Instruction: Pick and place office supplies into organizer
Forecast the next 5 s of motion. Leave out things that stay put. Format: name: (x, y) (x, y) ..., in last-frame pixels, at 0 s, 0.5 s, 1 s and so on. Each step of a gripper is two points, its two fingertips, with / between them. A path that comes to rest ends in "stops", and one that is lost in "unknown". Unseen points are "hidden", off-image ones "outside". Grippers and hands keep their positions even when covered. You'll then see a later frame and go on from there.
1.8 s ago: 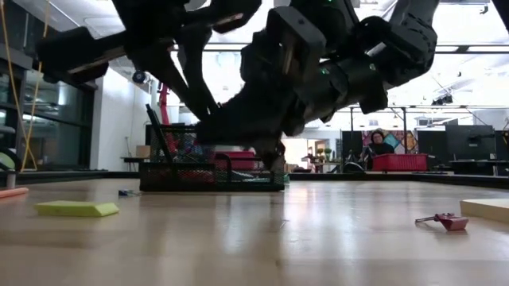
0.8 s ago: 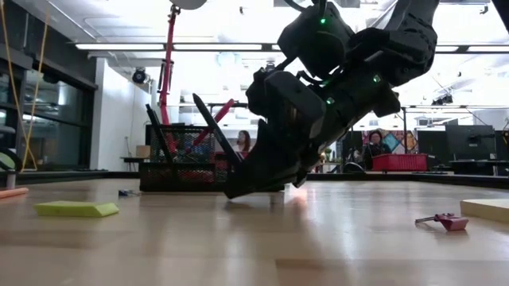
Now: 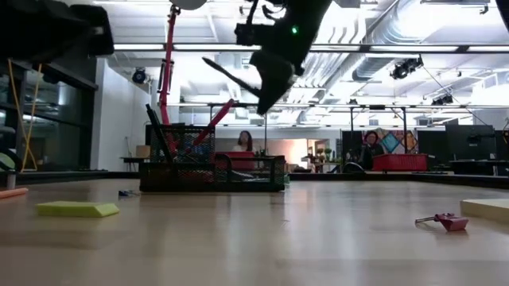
black pen: (235, 78) (243, 92) (223, 90) (209, 111) (198, 131) (197, 145) stops
black mesh desk organizer: (207, 164) (207, 164) (207, 164) (207, 164) (212, 164) (227, 164) stops
red pen: (205, 132) (205, 132) (205, 132) (205, 132) (208, 133) (216, 136) stops
black pen with clip: (162, 141) (162, 141) (162, 141) (162, 141) (167, 142) (187, 148) (194, 151) stops
robot's left gripper: (87, 19)/(87, 19) (70, 28)/(70, 28) (81, 27)/(81, 27) (75, 17)/(75, 17) (70, 18)/(70, 18) (69, 24)/(69, 24) (68, 26)/(68, 26) (73, 34)/(72, 34) (79, 49)/(79, 49) (88, 55)/(88, 55) (109, 55)/(108, 55)
robot's right gripper: (260, 113)/(260, 113) (275, 103)/(275, 103) (250, 79)/(250, 79) (236, 79)/(236, 79) (223, 108)/(223, 108) (217, 117)/(212, 114) (211, 87)/(203, 79) (208, 67)/(213, 63) (153, 73)/(155, 74) (281, 31)/(282, 41) (321, 51)/(319, 60)

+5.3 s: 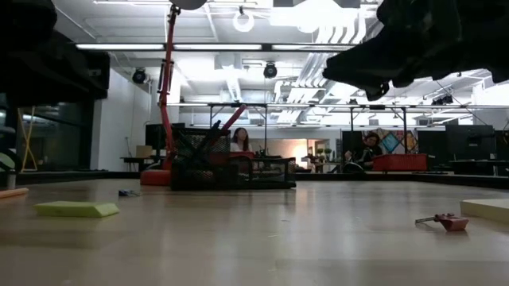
orange pencil: (10, 193) (10, 193) (10, 193) (10, 193) (15, 196) (25, 202) (47, 195) (68, 161) (117, 109) (180, 55) (218, 21)
yellow eraser: (77, 209) (77, 209) (77, 209) (77, 209) (77, 209) (77, 209) (97, 204) (105, 205) stops
robot's left gripper: (102, 86)/(88, 88) (91, 109)/(67, 119) (18, 148)/outside (4, 179)/outside (0, 193)/outside (19, 195)/(18, 195) (33, 191)/(33, 191) (61, 153)/(61, 153) (131, 94)/(131, 94) (201, 38)/(201, 38) outside
robot's right gripper: (325, 64)/(321, 72) (334, 84)/(328, 93) (337, 98)/(331, 105) (337, 102)/(332, 109) (336, 102)/(331, 109) (336, 102)/(331, 109) (333, 109)/(331, 115) (334, 112)/(331, 117) (334, 113)/(332, 118) (332, 109)/(330, 117) (287, 46)/(282, 56)

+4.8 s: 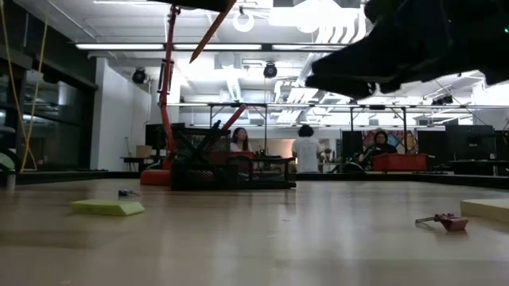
orange pencil: (217, 22) (219, 20) (220, 17) (219, 16) (219, 18) (223, 28) (235, 39) (222, 50) (214, 63) (214, 76) (214, 87)
robot's left gripper: (228, 0)/(228, 0) outside outside outside outside (224, 5)/(222, 6) (193, 31)/(186, 34) (150, 6)/(143, 4) outside outside outside
robot's right gripper: (309, 68)/(303, 81) outside outside outside outside outside outside outside (212, 24)/(212, 24) (217, 44)/(217, 44) (214, 65)/(214, 65)

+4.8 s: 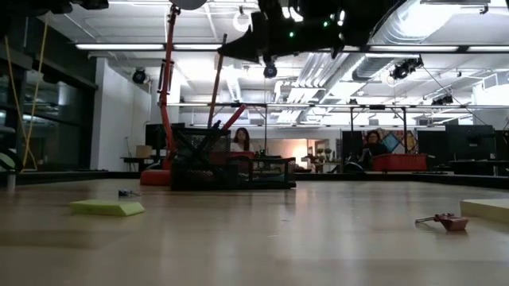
orange pencil: (216, 85) (211, 90) (206, 95) (202, 102) (205, 117) (207, 133) (208, 139) stops
robot's left gripper: outside outside outside outside outside (124, 16)/(110, 15) (84, 84)/(60, 74) outside outside outside outside
robot's right gripper: (218, 51)/(218, 51) (209, 48)/(209, 48) (202, 49)/(202, 49) (199, 73)/(199, 73) (196, 79)/(198, 81) (190, 65)/(194, 69) (205, 88)/(206, 93) (215, 95)/(218, 99) (237, 146)/(238, 143) (236, 146)/(235, 143) (251, 159)/(249, 155)

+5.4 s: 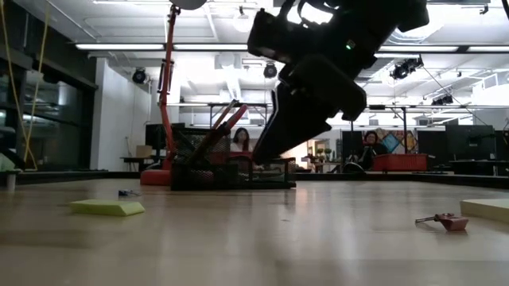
orange pencil: hidden (18, 11) (9, 15) (25, 19) (92, 46) hidden hidden hidden hidden hidden hidden
robot's left gripper: outside outside outside outside (102, 36)/(102, 36) (138, 11)/(138, 11) outside outside outside outside outside
robot's right gripper: (255, 161)/(255, 156) (215, 140)/(215, 134) (180, 148)/(181, 148) outside outside outside outside outside outside outside outside

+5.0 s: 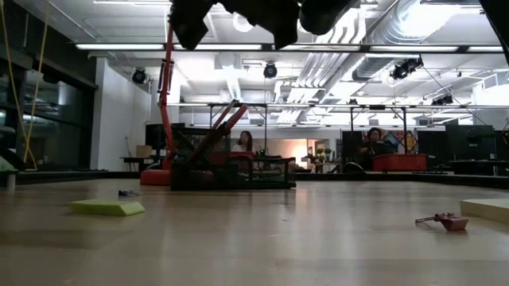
orange pencil: hidden hidden hidden hidden (204, 51) (197, 50) (192, 52) (190, 59) (189, 71) (187, 91) (186, 111)
robot's right gripper: outside outside outside outside outside outside outside (173, 37)/(173, 37) (187, 64)/(187, 64) (181, 73)/(181, 73) (181, 92)/(181, 92)

